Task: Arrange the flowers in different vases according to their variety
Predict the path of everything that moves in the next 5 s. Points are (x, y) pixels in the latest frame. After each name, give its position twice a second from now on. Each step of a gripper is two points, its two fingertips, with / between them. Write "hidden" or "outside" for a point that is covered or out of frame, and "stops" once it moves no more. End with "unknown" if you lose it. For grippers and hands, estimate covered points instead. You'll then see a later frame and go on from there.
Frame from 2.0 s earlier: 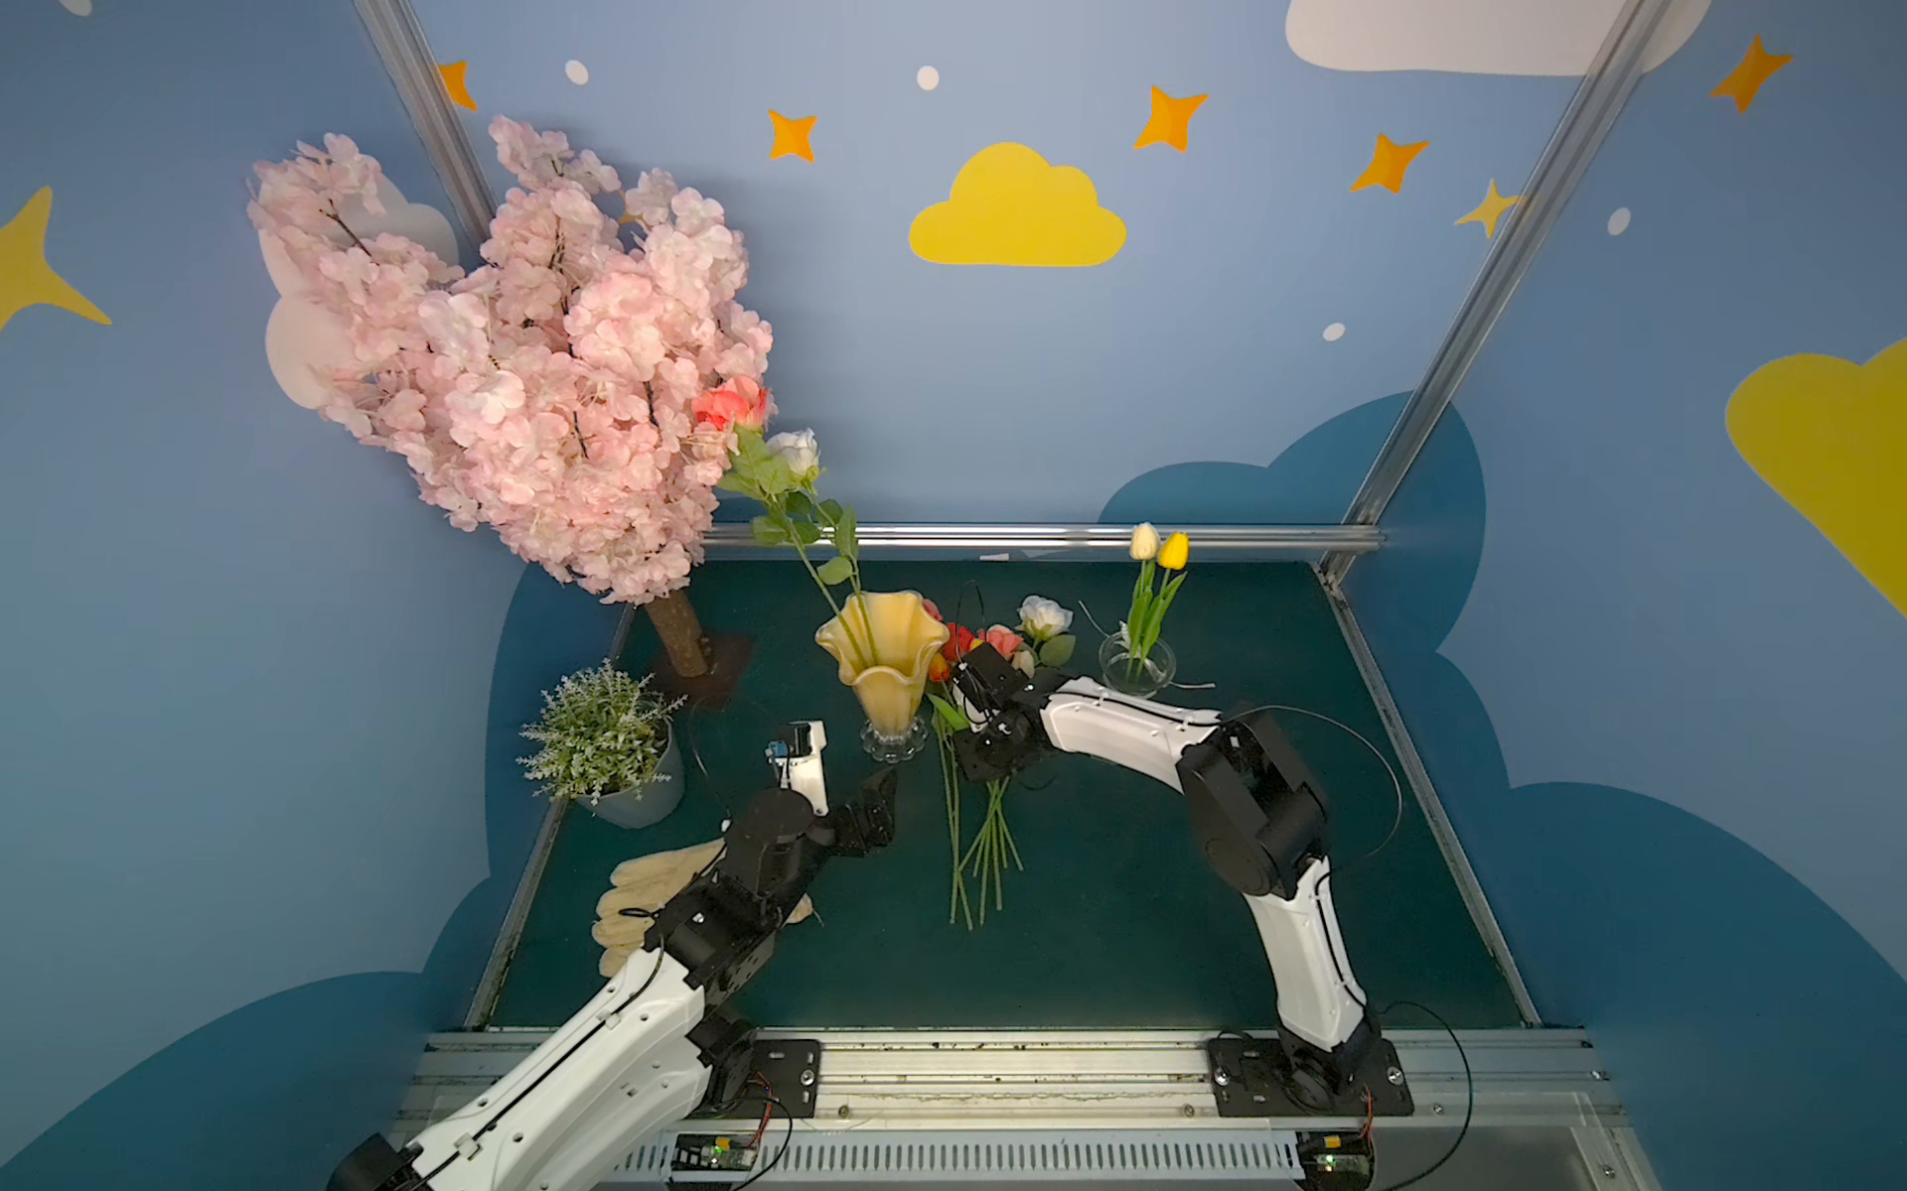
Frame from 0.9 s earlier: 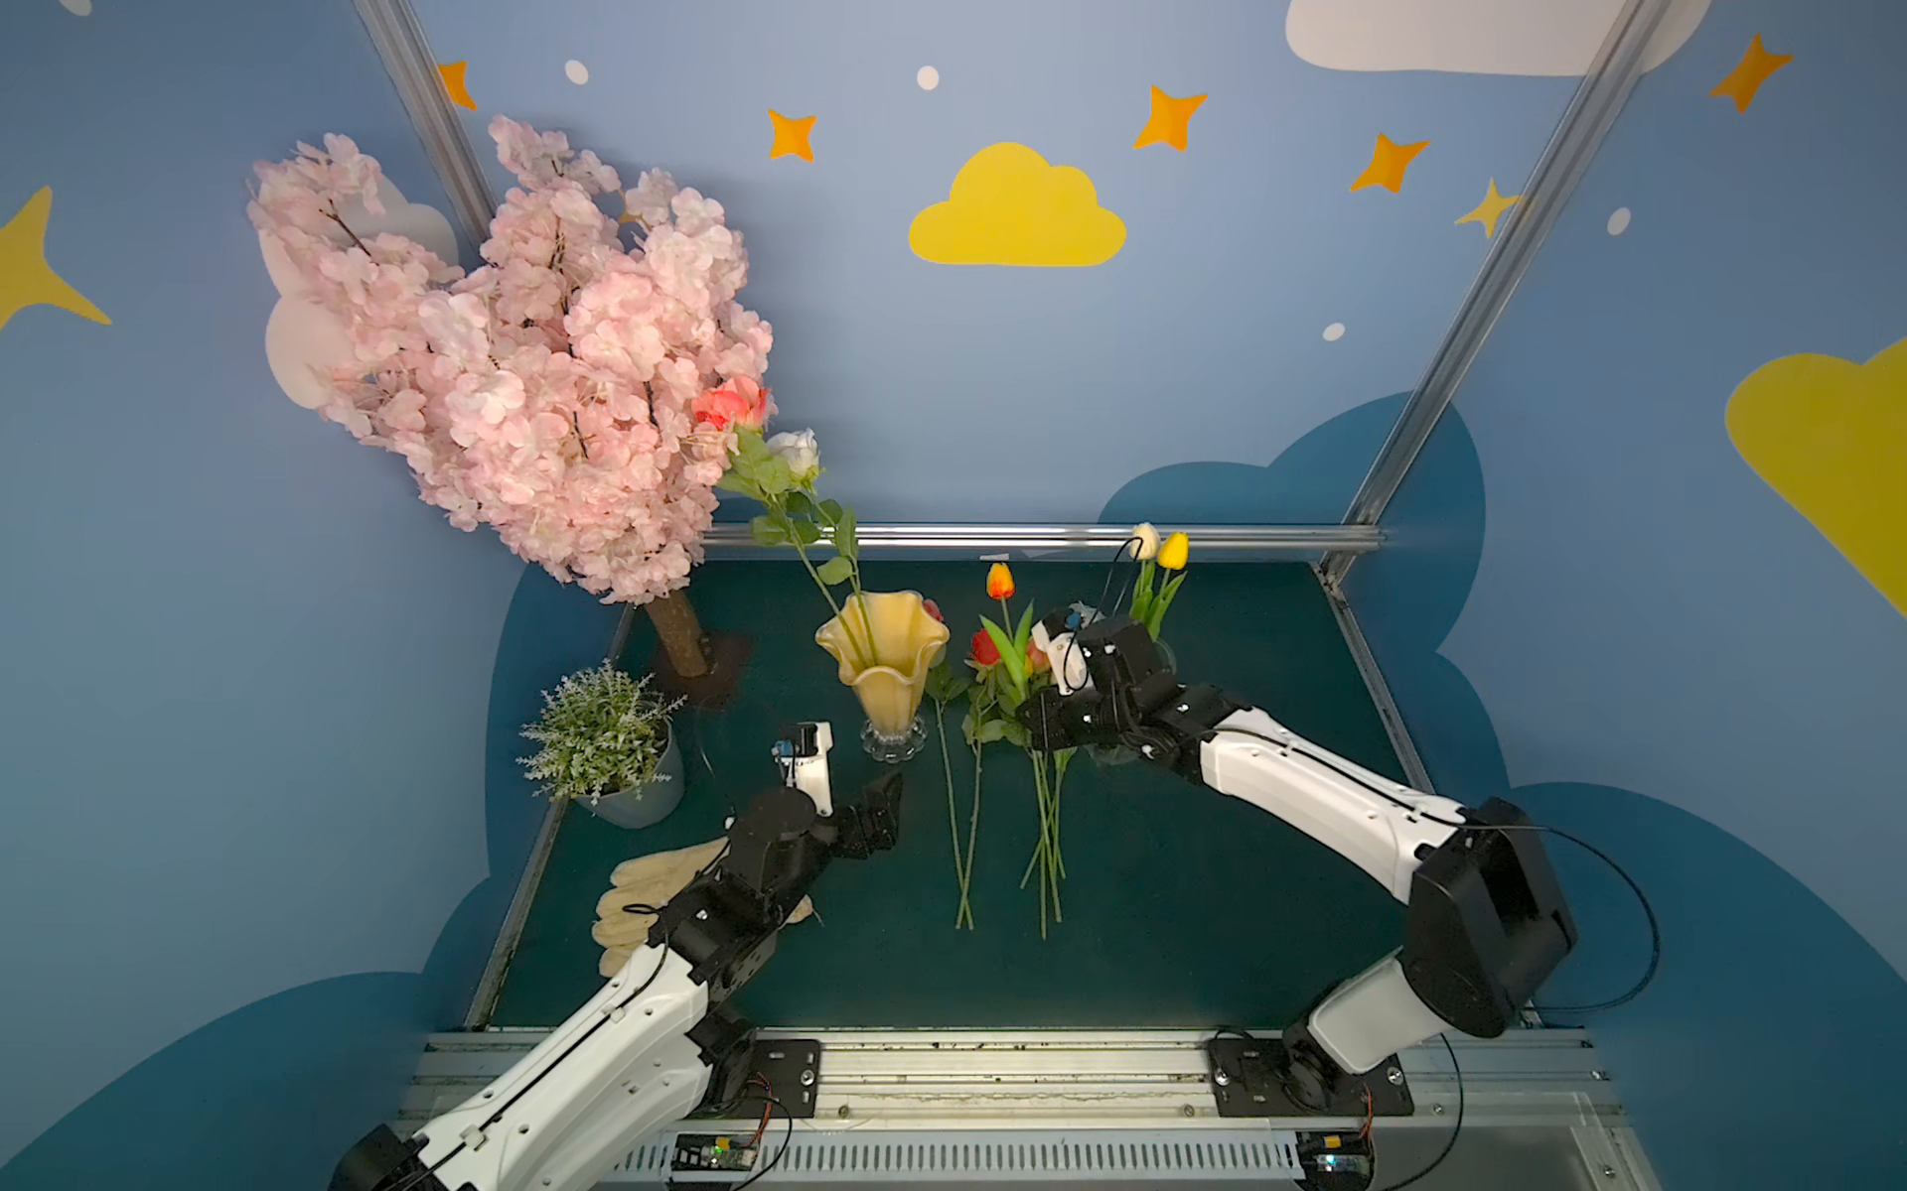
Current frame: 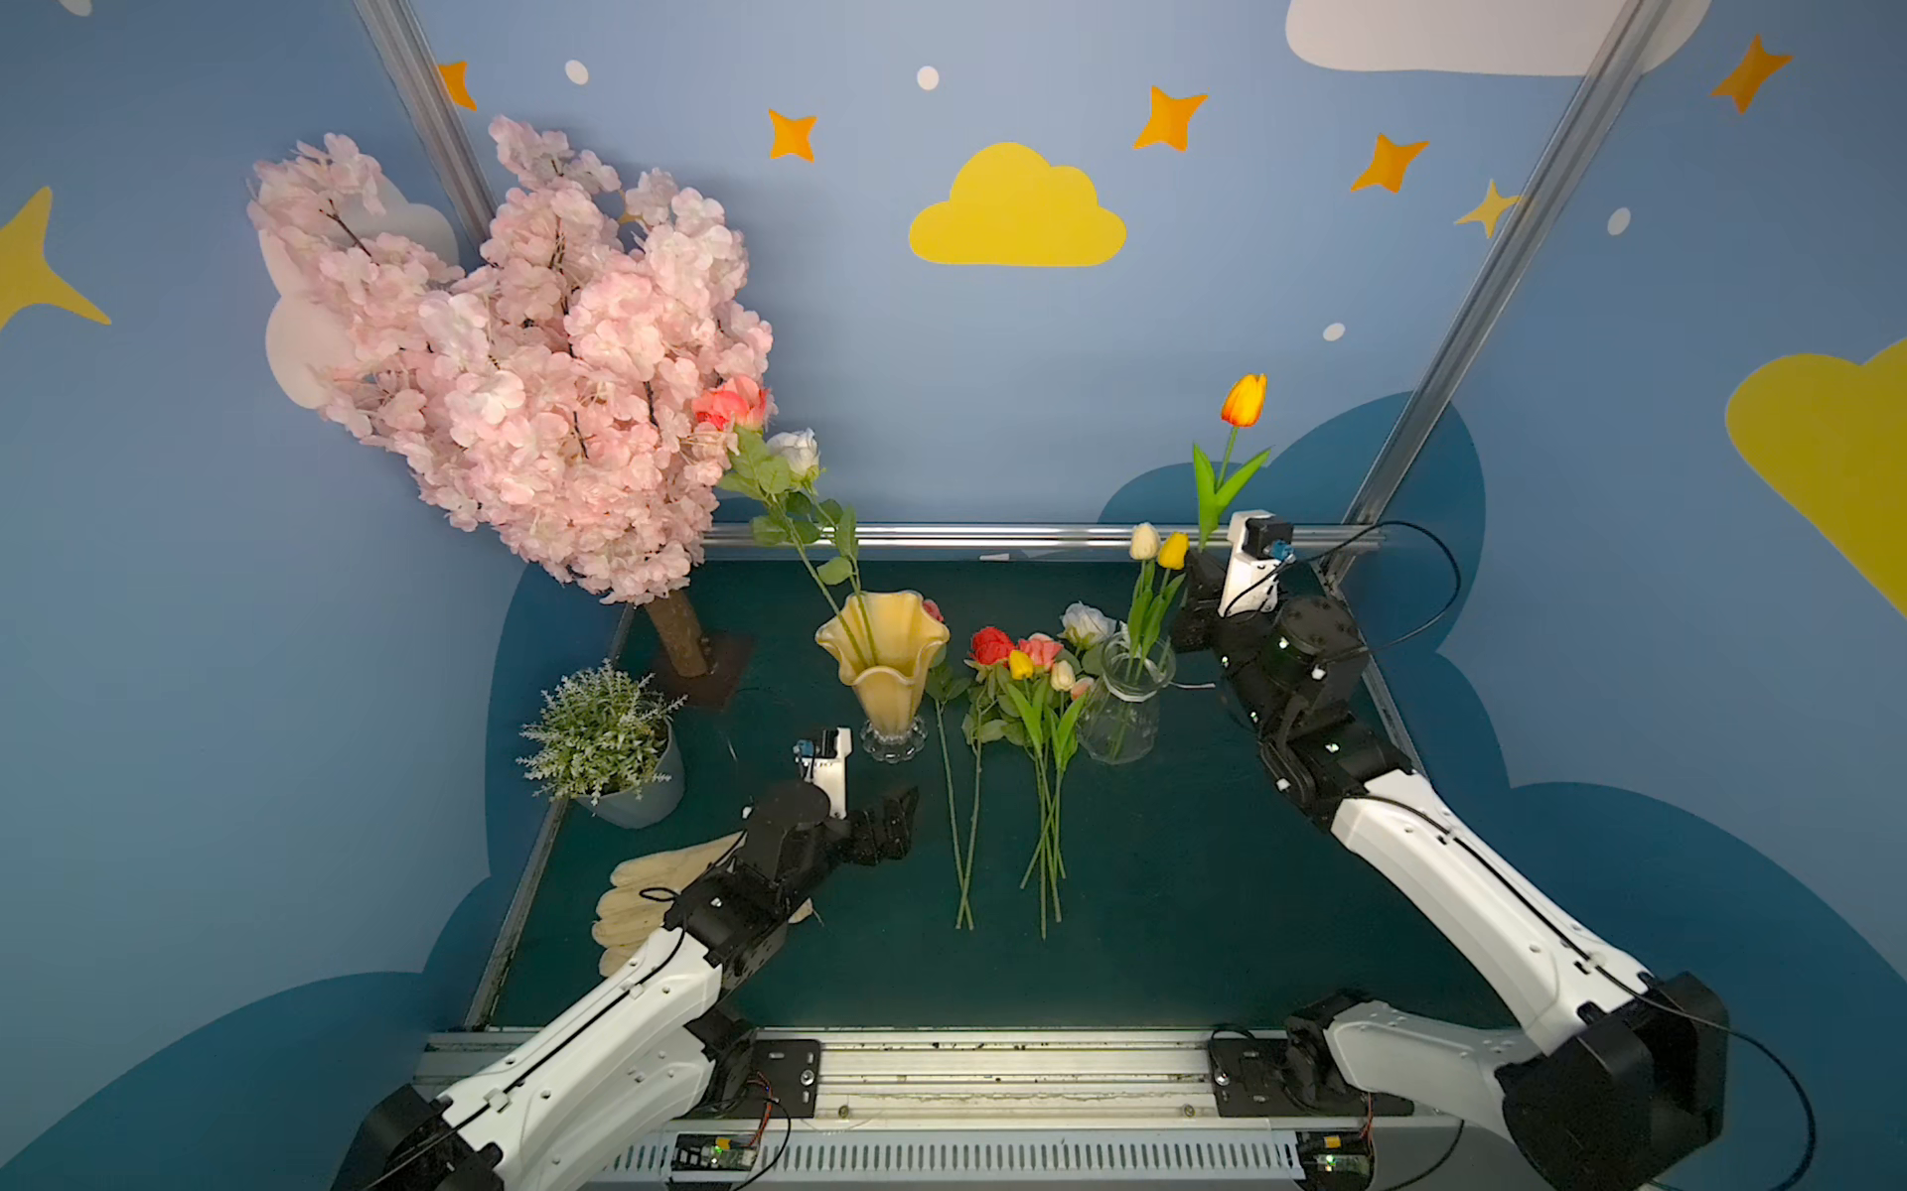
orange tulip: (1210, 521) (1177, 530) (1138, 646) (1123, 637) stops
red rose: (977, 750) (977, 750) (977, 750) (977, 750) (977, 750) (977, 750) (977, 750) (971, 744) (977, 649) (924, 402) (919, 468)
left gripper: (903, 792)/(918, 789) (906, 795)/(921, 792) (915, 792)/(930, 789) (945, 786)/(957, 789) (974, 780)/(992, 783) (966, 775)/(997, 778) (963, 774)/(991, 777) (959, 774)/(968, 777) (959, 700)/(971, 703) (906, 518)/(921, 521) (901, 560)/(915, 563)
right gripper: (1189, 581)/(1201, 575) (1156, 584)/(1171, 578) (1129, 616)/(1144, 607) (1171, 703)/(1189, 691) (1186, 783)/(1198, 774) (1191, 778)/(1203, 769) (1189, 780)/(1201, 771) (1186, 780)/(1198, 771) (1183, 780)/(1195, 771) (1174, 786)/(1186, 777) (1166, 789)/(1178, 780)

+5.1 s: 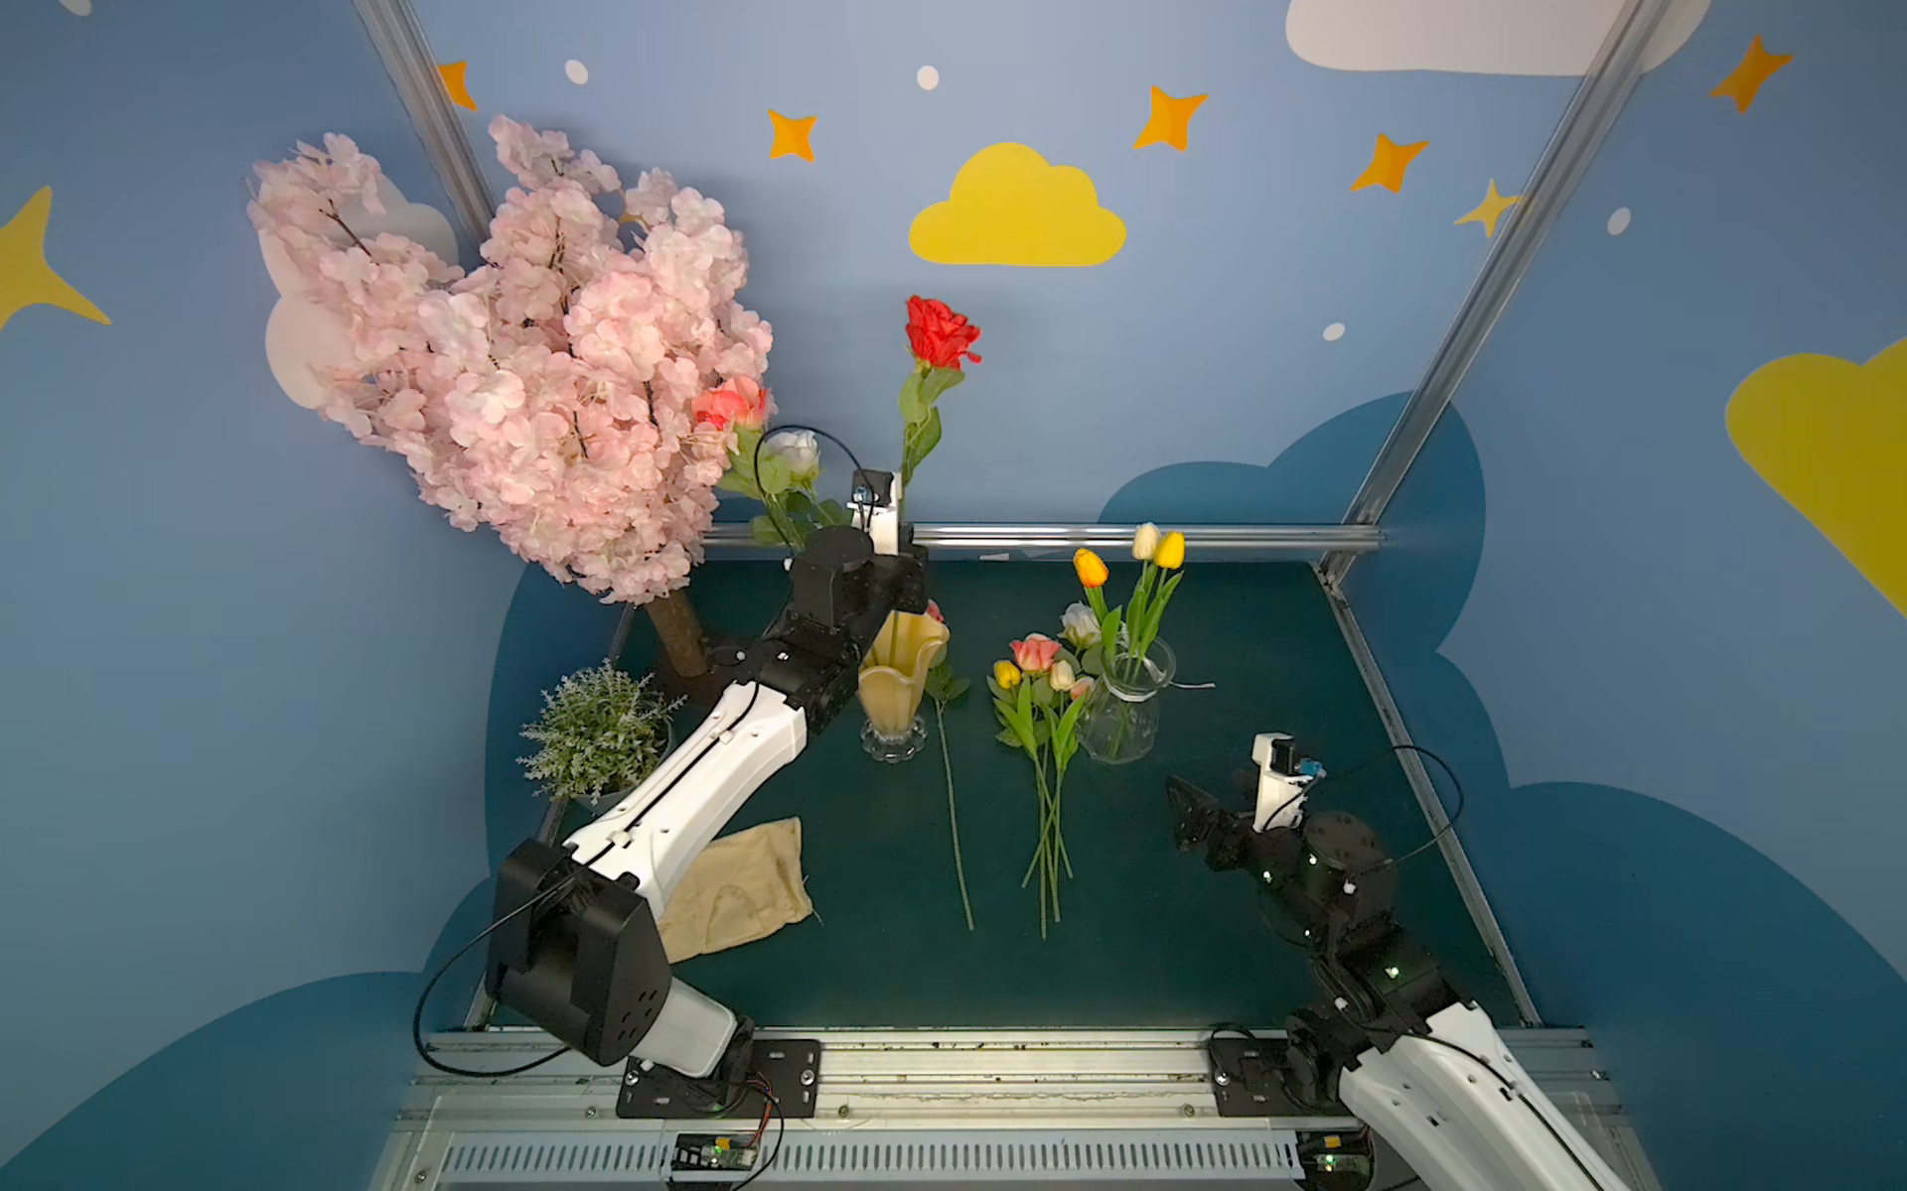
red rose: (918, 476) (921, 560) stops
white tulip: (1052, 759) (1052, 759) (1052, 759) (1052, 759) (1052, 759) (1052, 759) (1055, 760) (1061, 762) (1054, 727) (1052, 674) (1196, 517)
left gripper: (900, 566)/(915, 569) (894, 566)/(921, 566) (903, 698)/(930, 694) (906, 772)/(933, 766) stops
right gripper: (1165, 789)/(1177, 780) (1156, 789)/(1168, 780) (1111, 806)/(1125, 795) (1082, 816)/(1097, 804) (1068, 810)/(1086, 800) (1048, 798)/(1072, 794) (1047, 796)/(1067, 793) (1055, 798)/(1067, 795) (1057, 776)/(1069, 772) (1063, 755)/(1075, 746) (1172, 590)/(1184, 581)

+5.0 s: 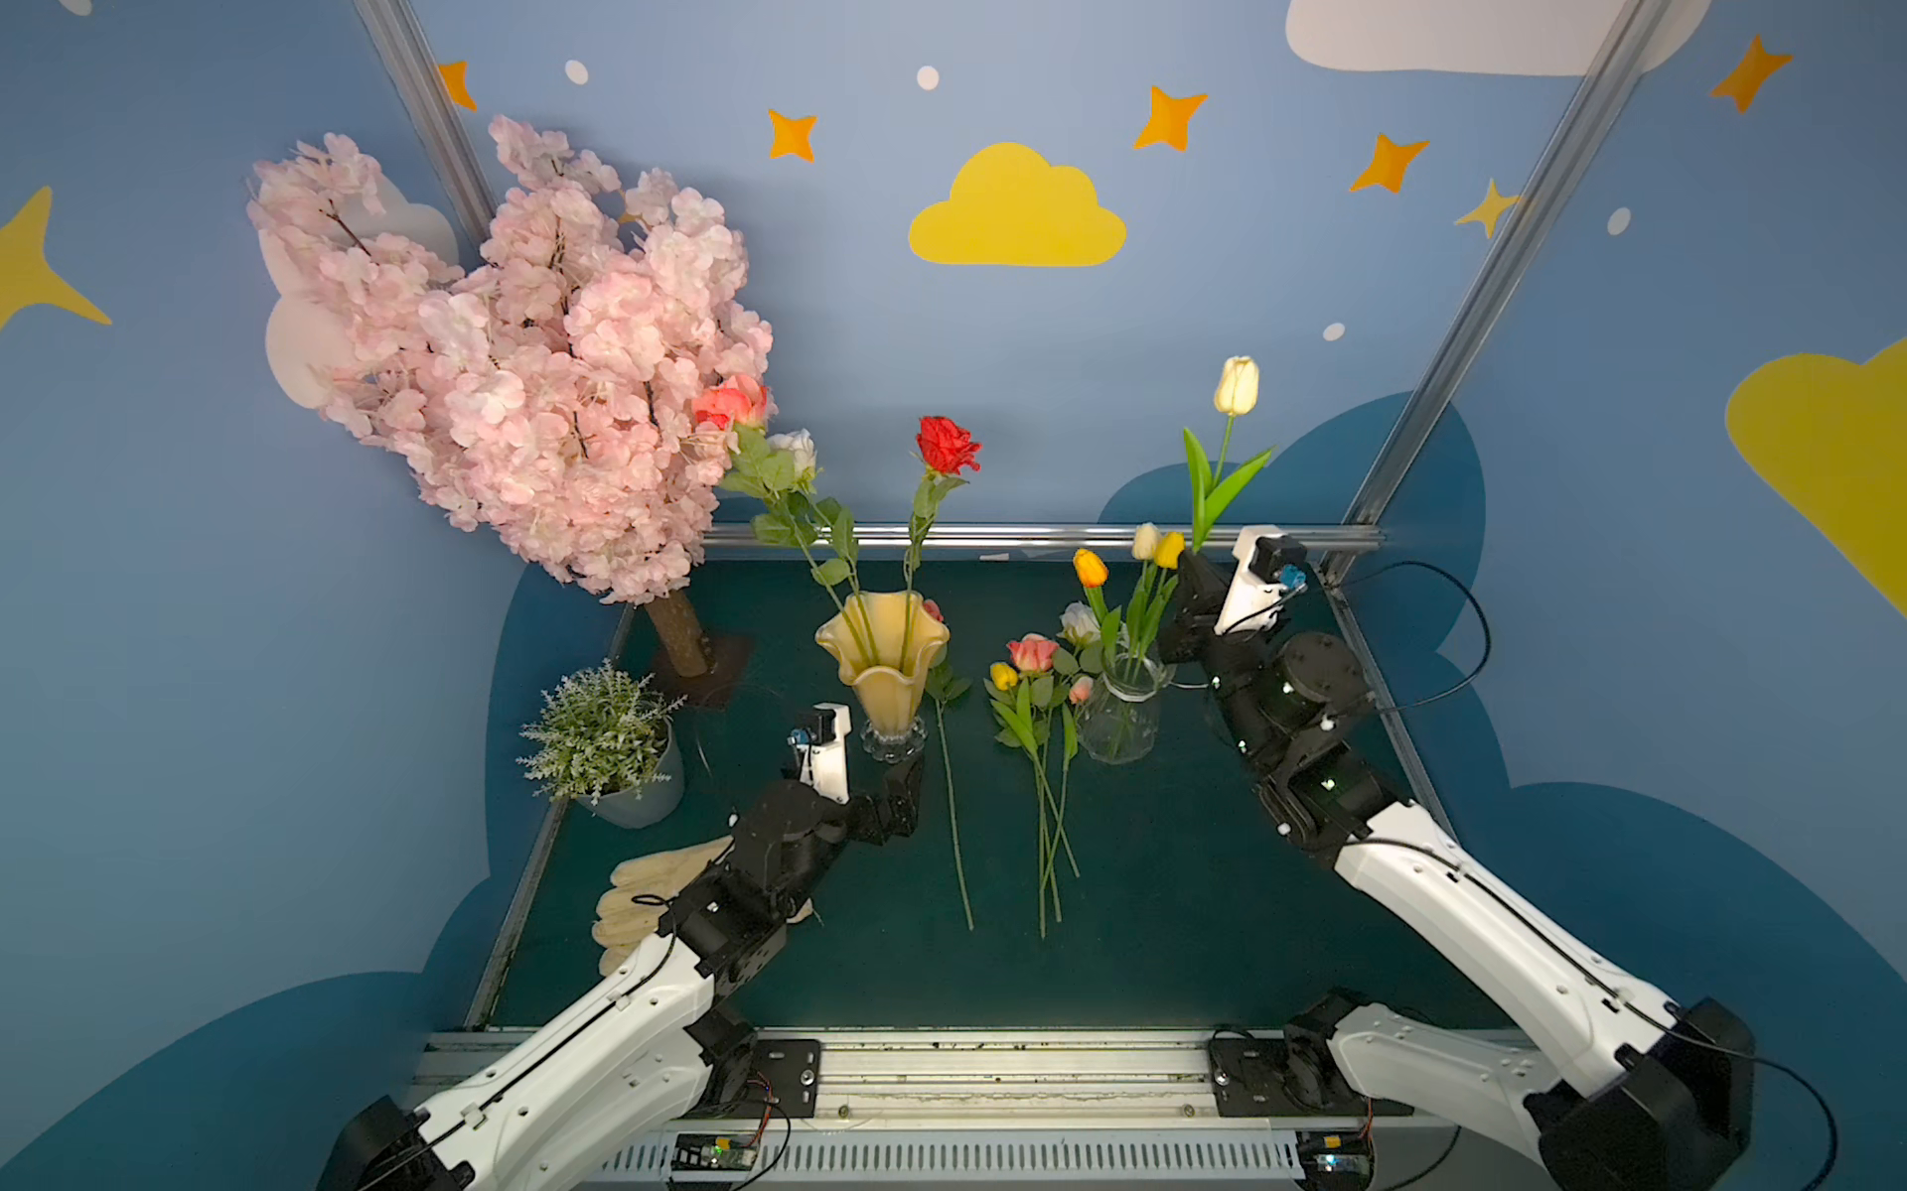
white tulip: (1207, 506) (1155, 509) (1136, 568) (1115, 625) stops
left gripper: (897, 762)/(924, 756) (897, 762)/(924, 756) (900, 762)/(927, 756) (906, 762)/(933, 756) (923, 773)/(948, 767) (963, 806)/(988, 801) (992, 831)/(1019, 831) (992, 831)/(1019, 837) (959, 789)/(995, 792) stops
right gripper: (1180, 578)/(1192, 569) (1141, 593)/(1153, 587) (1136, 626)/(1153, 617) (1163, 640)/(1199, 618) (1169, 744)/(1190, 732) (1169, 788)/(1184, 779) stops

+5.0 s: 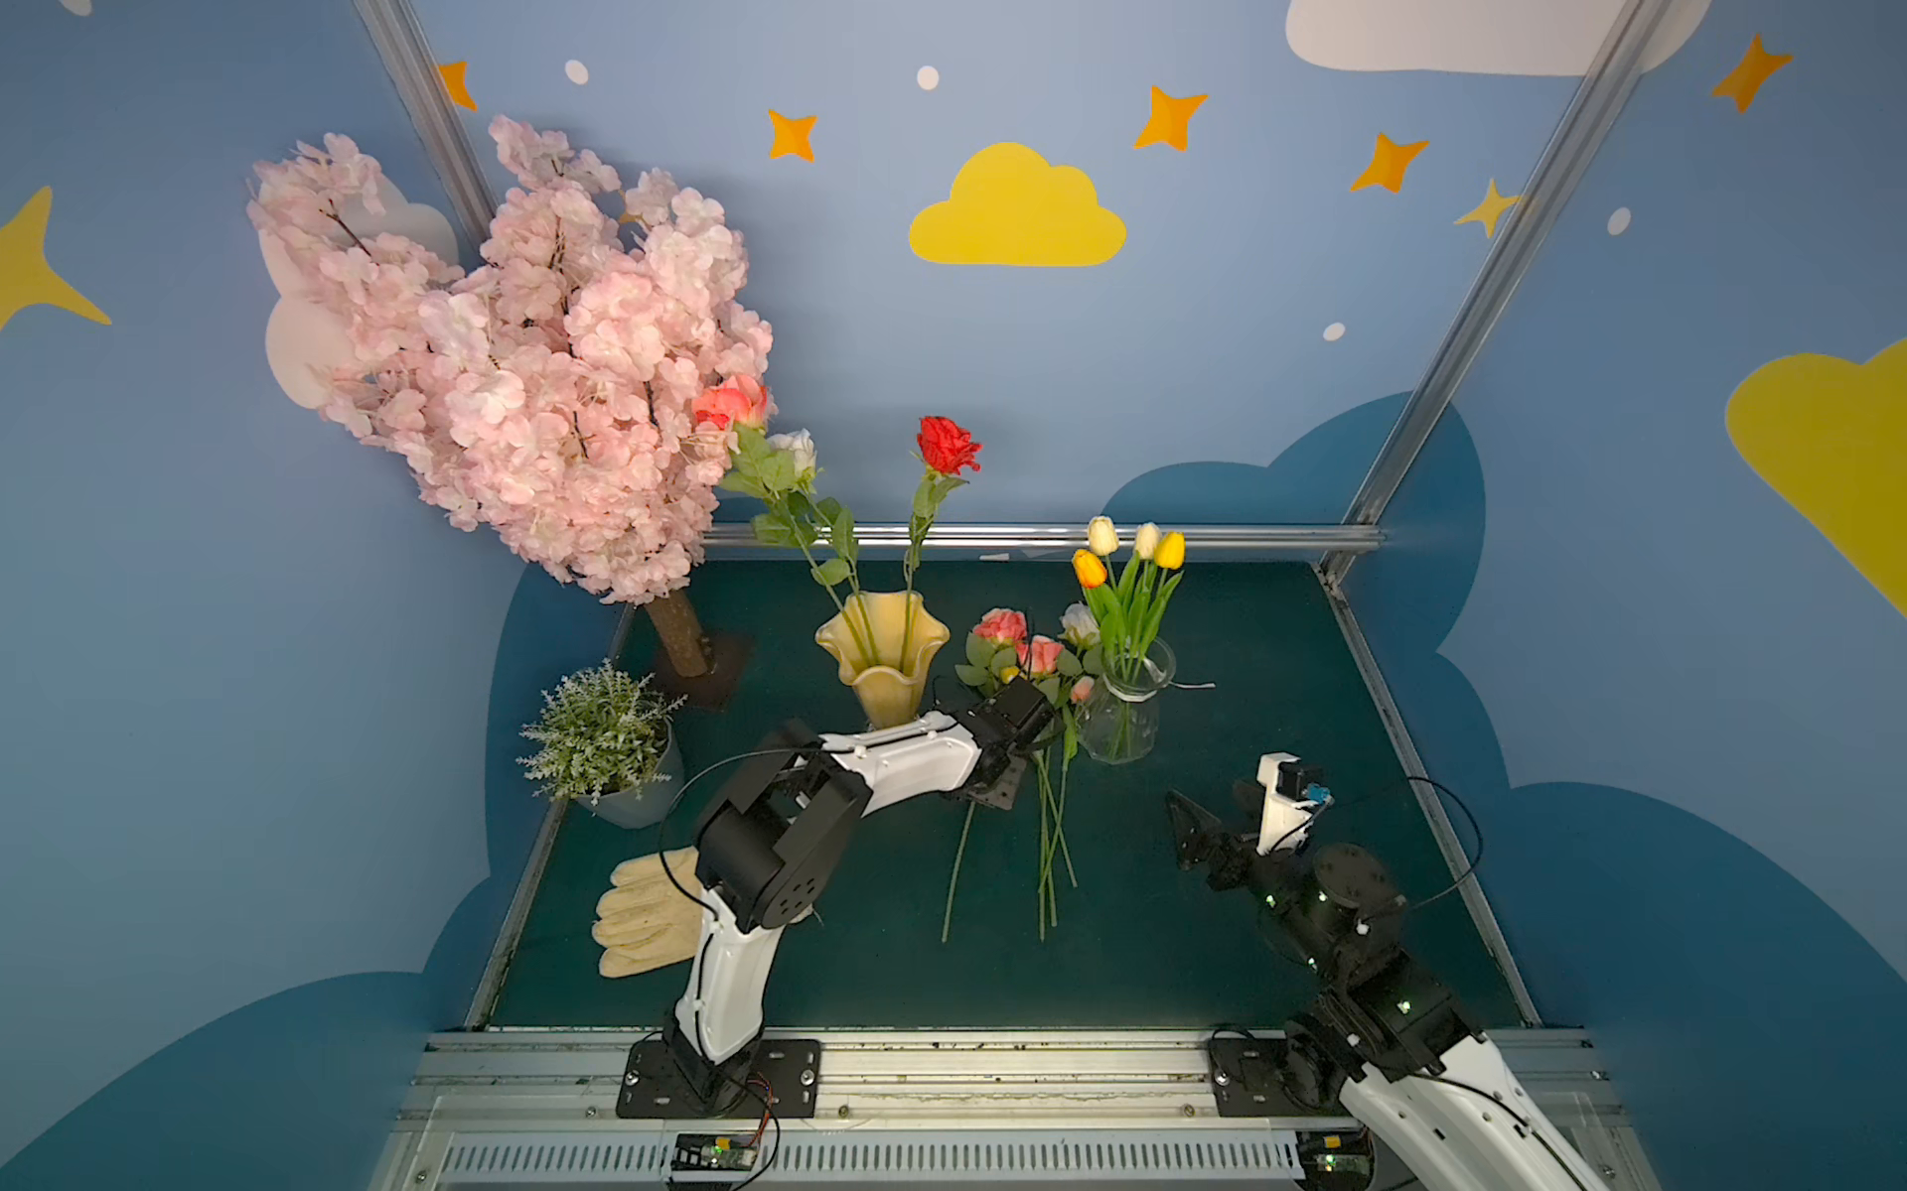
large pink rose: (980, 747) (982, 747) (989, 718) (1006, 618) (984, 455) (908, 409) (893, 526) stops
left gripper: (971, 789)/(983, 792) (974, 767)/(986, 770) (978, 732)/(990, 736) (979, 667)/(991, 673) (951, 571)/(966, 576) (902, 535)/(918, 538) (886, 597)/(909, 594) (887, 678)/(916, 668) (895, 760)/(921, 754) (885, 768)/(909, 762) (882, 765)/(906, 759)
right gripper: (1162, 801)/(1177, 792) (1162, 801)/(1177, 792) (1162, 801)/(1177, 792) (1162, 801)/(1177, 792) (1160, 802)/(1175, 793) (1155, 804)/(1170, 795) (1144, 806)/(1159, 797) (1127, 816)/(1143, 806) (1099, 820)/(1117, 808) (1063, 810)/(1081, 798) (1044, 809)/(1068, 803)

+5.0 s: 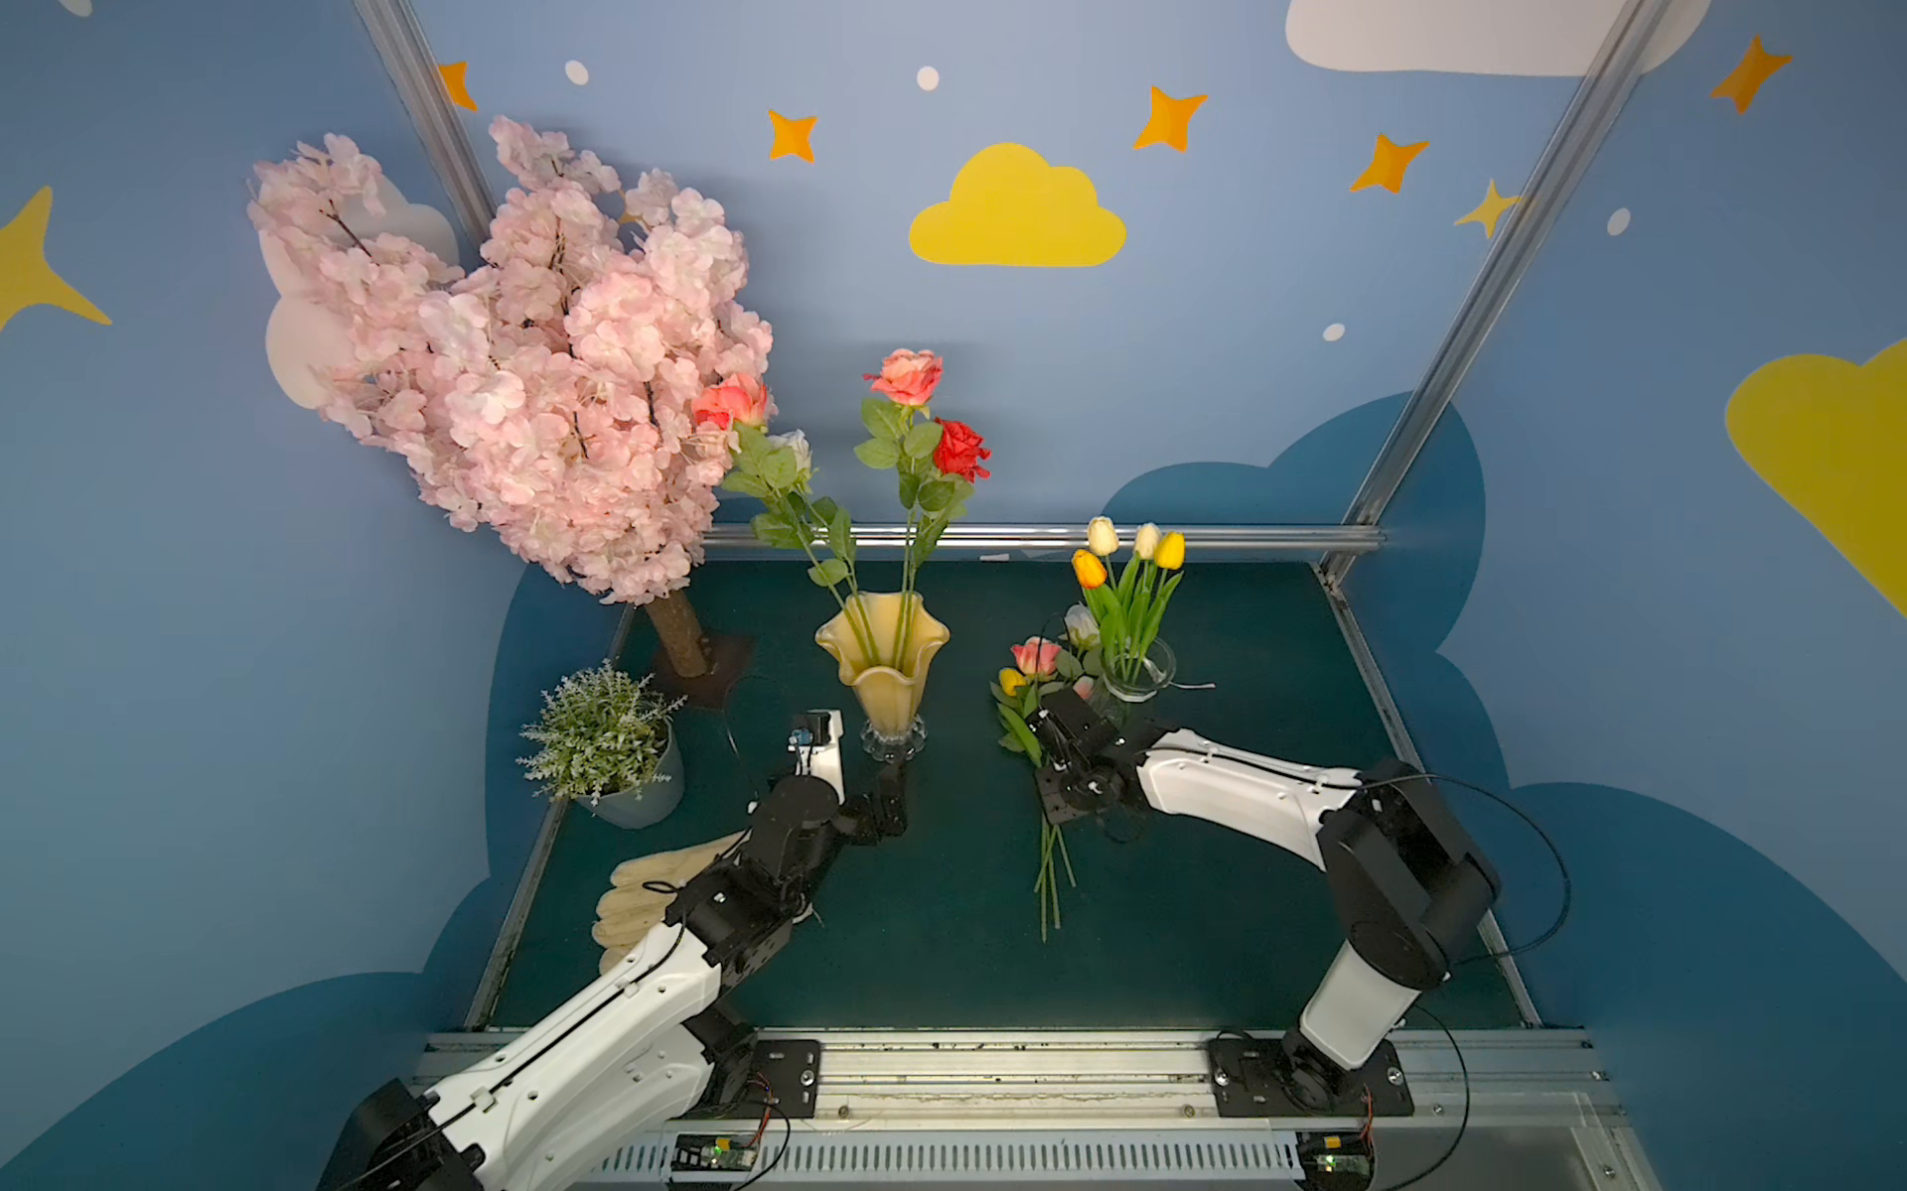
pale pink tulip: (1064, 768) (1059, 770) (1062, 752) (1082, 695) (1103, 638) (1117, 605) (1130, 582) (1127, 610) (1120, 643) stops
right gripper: (1046, 810)/(1070, 804) (1043, 801)/(1061, 796) (1053, 783)/(1065, 779) (1075, 746)/(1087, 740) (1097, 709)/(1109, 701) (1109, 678)/(1121, 670) (1119, 648)/(1131, 641) (1122, 631)/(1146, 622) (1114, 697)/(1142, 685) (1081, 794)/(1099, 782) (1049, 806)/(1069, 797)

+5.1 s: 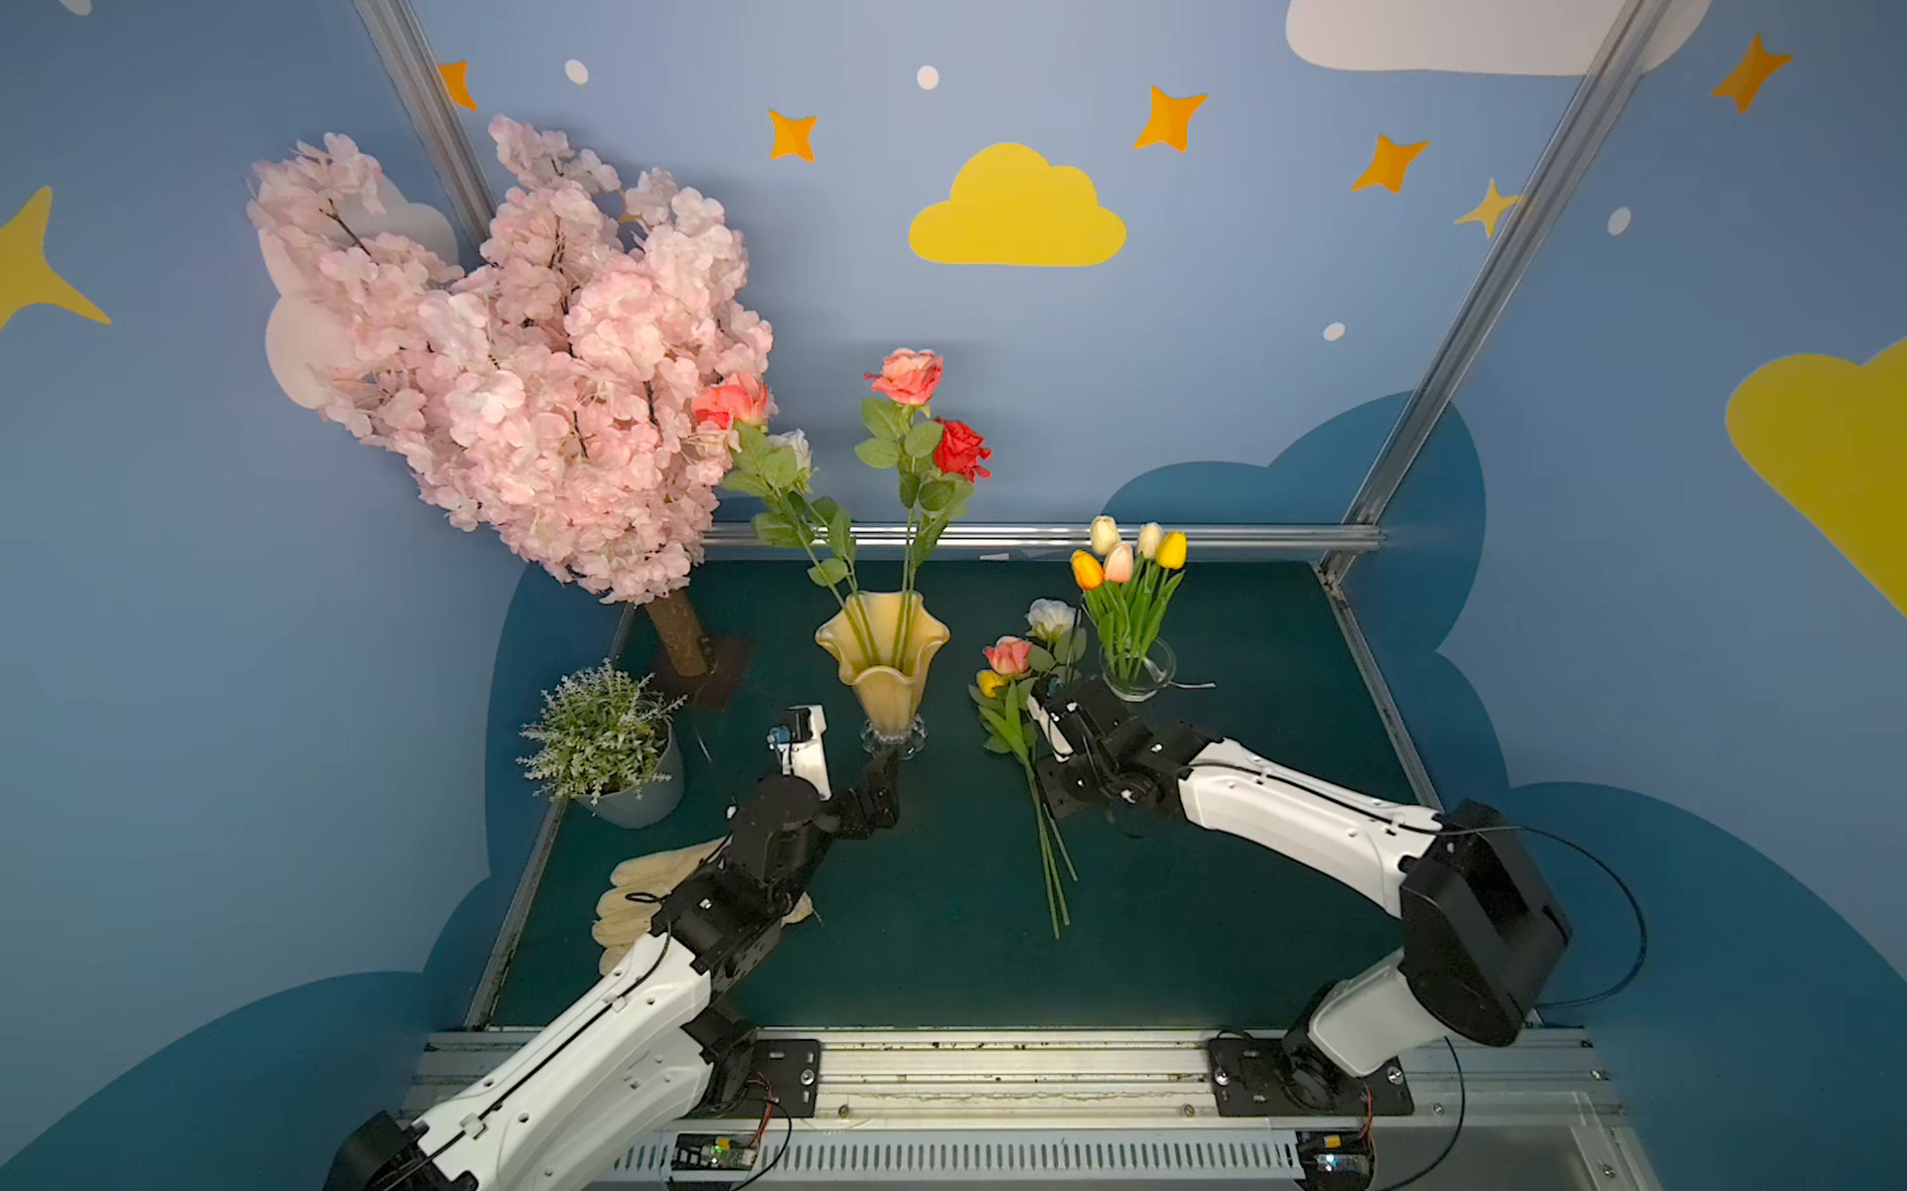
yellow tulip: (1022, 759) (1022, 759) (1022, 759) (1022, 731) (1079, 620) (1125, 554) (1152, 534) (1134, 619) stops
left gripper: (876, 759)/(900, 753) (876, 759)/(900, 753) (876, 759)/(900, 753) (876, 759)/(900, 753) (876, 759)/(900, 753) (876, 759)/(900, 753) (877, 760)/(901, 754) (883, 766)/(906, 760) (886, 769)/(910, 763) (926, 780)/(949, 777) (983, 795)/(1004, 795)
right gripper: (1043, 804)/(1064, 795) (1033, 814)/(1056, 805) (1036, 812)/(1053, 805) (1050, 794)/(1062, 788) (1093, 719)/(1105, 711) (1122, 655)/(1134, 648) (1139, 613)/(1151, 607) (1132, 642)/(1149, 631) (1141, 680)/(1170, 661) (1148, 763)/(1168, 751) (1159, 804)/(1174, 792)

